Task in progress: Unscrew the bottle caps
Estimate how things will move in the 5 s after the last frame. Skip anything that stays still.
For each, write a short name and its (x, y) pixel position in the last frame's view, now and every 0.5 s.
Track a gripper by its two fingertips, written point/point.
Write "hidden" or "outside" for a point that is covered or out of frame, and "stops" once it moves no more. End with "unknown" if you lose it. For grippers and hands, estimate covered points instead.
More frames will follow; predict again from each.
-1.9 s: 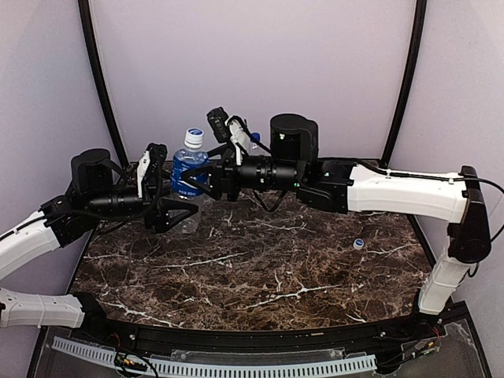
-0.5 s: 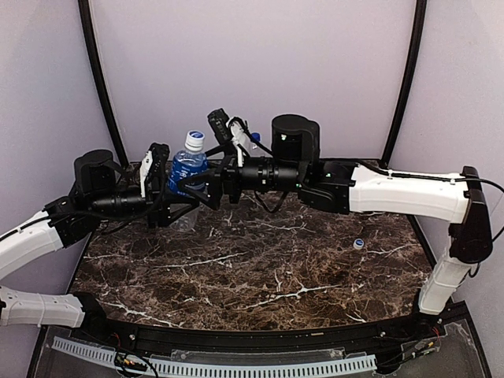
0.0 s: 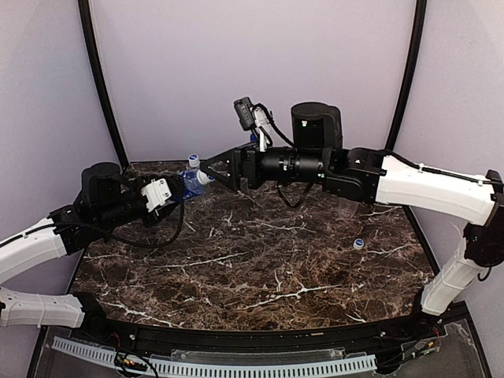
clear bottle with wide blue label: (177, 191) (176, 189) (175, 187) (175, 188) (175, 188) (176, 193) (178, 201) (179, 251) (181, 259) (184, 253) (185, 227)
white cap with blue top: (206, 176) (208, 182) (210, 187) (210, 189) (210, 190) (211, 194) (212, 202) hidden (213, 249) hidden (215, 209)
robot's left gripper: (174, 181)/(182, 200) (170, 176)/(177, 194) (171, 178)/(177, 195) (172, 179)/(178, 196) (172, 181)/(178, 197) (172, 180)/(178, 196) (175, 190)/(180, 206) (185, 256)/(183, 272) (185, 261)/(183, 275) (187, 258)/(185, 271) (184, 224)/(187, 236)
robot's right gripper: (202, 167)/(222, 159) (204, 181)/(220, 177) (206, 178)/(218, 176) (207, 184)/(219, 182) (206, 187)/(220, 185) (209, 192)/(221, 190) (211, 200)/(217, 198) (217, 252)/(214, 240) (221, 252)/(215, 241) (221, 253)/(208, 222) (214, 185)/(230, 156)

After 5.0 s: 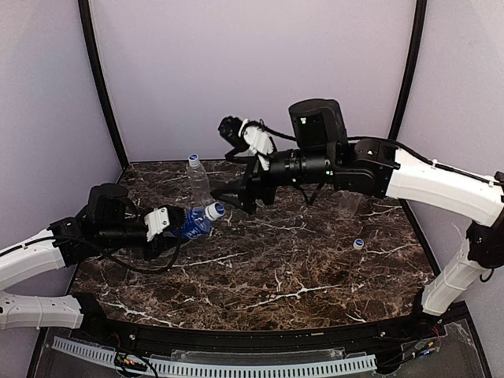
clear bottle with wide blue label: (185, 228) (179, 210) (175, 196) (175, 197) (178, 210) (181, 241) (181, 256) (182, 254) (183, 251) (184, 238) (183, 236)
white cap with blue top: (215, 210) (211, 195) (207, 183) (208, 184) (211, 198) (214, 234) (215, 252) (227, 229) (272, 178) (313, 233) (322, 247)
robot's left gripper: (185, 228)/(187, 240) (173, 193)/(178, 203) (172, 190)/(177, 200) (172, 191)/(177, 201) (174, 196)/(178, 206) (187, 255)/(185, 265) (185, 256)/(184, 265) (186, 255)/(185, 264) (183, 252)/(183, 261) (184, 241)/(184, 250) (183, 239)/(184, 248)
robot's right gripper: (213, 194)/(227, 159) (212, 182)/(232, 179) (204, 187)/(221, 187) (204, 184)/(215, 183) (205, 190)/(211, 188) (218, 257)/(213, 244) (222, 252)/(214, 244) (222, 250)/(215, 241) (272, 167)/(276, 155) (311, 240)/(318, 238) (318, 248)/(325, 246)

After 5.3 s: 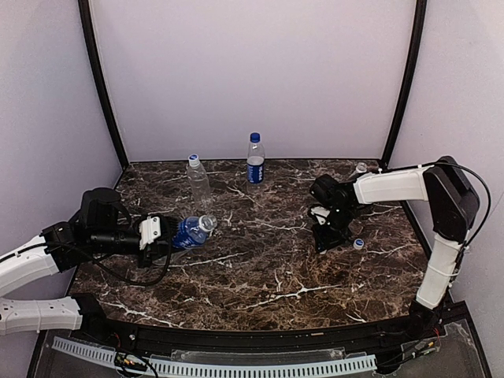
clear bottle with wide blue label: (183, 235) (186, 229) (186, 216) (185, 212) (193, 206) (248, 180) (314, 193) stops
robot's left gripper: (183, 239)/(184, 248) (188, 234)/(189, 243) (193, 220)/(193, 229) (193, 219)/(192, 229) (193, 210)/(192, 238) (188, 199)/(194, 239) (188, 199)/(194, 239) (188, 200)/(194, 239) (188, 200)/(194, 239) (186, 200)/(193, 239) (139, 193)/(162, 208)
robot's right gripper: (318, 251)/(326, 248) (272, 208)/(296, 196) (221, 192)/(222, 150) (191, 193)/(191, 165) (188, 185)/(188, 174) (251, 143)/(257, 136) (312, 168)/(320, 164) (314, 170)/(321, 168) (310, 175)/(326, 168) (302, 172)/(327, 159) (271, 116)/(290, 104)

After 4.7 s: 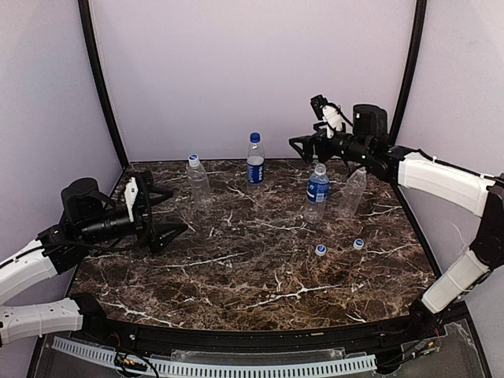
clear Pepsi bottle: (255, 164) (255, 164) (252, 166) (250, 168) (237, 179) (193, 224) (184, 230) (181, 216) (176, 212) (163, 202) (161, 193)
blue cap: (255, 137) (255, 137) (253, 138) (251, 139) (240, 146) (196, 177) (187, 186) (190, 172) (192, 174) (198, 185) (201, 197)
robot's left gripper: (172, 193)/(186, 224) (125, 204)/(149, 212) (120, 217)/(144, 220) (121, 215)/(144, 219) (139, 218)/(156, 231) (172, 233)/(172, 261) (185, 222)/(184, 250) (186, 215)/(187, 246) (187, 220)/(187, 236) (172, 201)/(178, 217) (156, 181)/(161, 195)
robot's right gripper: (291, 142)/(313, 128) (254, 126)/(272, 117) (247, 141)/(262, 133) (250, 141)/(255, 138) (236, 139)/(241, 136) (186, 204)/(187, 195) (180, 196)/(183, 187) (180, 180)/(184, 171) (181, 179)/(185, 171) (197, 173)/(212, 161) (196, 189)/(213, 187)

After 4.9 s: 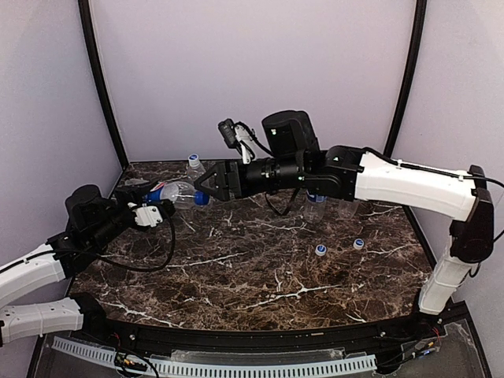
clear Pepsi bottle: (161, 193) (160, 192) (159, 198) (164, 246) (169, 234) (164, 211) (158, 196) (159, 196) (160, 201) (166, 240) (167, 257)
blue cap: (202, 197) (201, 199) (202, 204) (205, 239) (206, 222) (203, 197) (200, 184) (200, 184) (201, 188) (204, 229) (205, 247)
robot's left gripper: (157, 181)/(162, 195) (155, 180)/(160, 193) (155, 183)/(160, 196) (172, 240)/(173, 255) (175, 246)/(175, 261) (165, 203)/(170, 215) (158, 186)/(164, 196) (159, 186)/(164, 197) (160, 189)/(165, 200) (178, 257)/(178, 269) (177, 267)/(176, 277)
robot's right gripper: (196, 186)/(214, 182) (196, 198)/(212, 197) (200, 204)/(204, 204) (211, 243)/(210, 233) (207, 250)/(195, 203) (207, 179)/(229, 163) (199, 177)/(221, 177) (197, 180)/(210, 180) (199, 186)/(205, 186) (210, 255)/(206, 242) (215, 259)/(207, 249)

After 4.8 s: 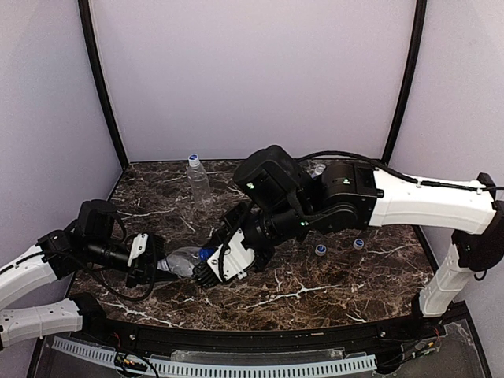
clear Pepsi bottle: (168, 264) (165, 243) (163, 222) (161, 205) (160, 202) (161, 207) (164, 221) (166, 238) (169, 249) (167, 241) (157, 218)
blue cap: (206, 254) (204, 231) (202, 208) (201, 189) (201, 188) (201, 195) (203, 211) (205, 232) (212, 242) (220, 232) hidden
robot's left gripper: (177, 266)/(176, 277) (177, 267)/(176, 277) (176, 253)/(176, 264) (163, 195)/(168, 205) (161, 193)/(166, 202) (160, 192)/(165, 202) (166, 210)/(170, 220) (172, 244)/(172, 255) (172, 246)/(172, 256) (170, 245)/(171, 255) (155, 209)/(160, 219)
robot's right gripper: (214, 260)/(206, 249) (216, 258)/(208, 249) (215, 262)/(198, 212) (193, 172)/(218, 160) (194, 184)/(214, 180) (196, 191)/(208, 188) (202, 214)/(206, 207) (215, 249)/(210, 238) (215, 246)/(209, 239) (243, 200)/(243, 185) (258, 219)/(264, 215)

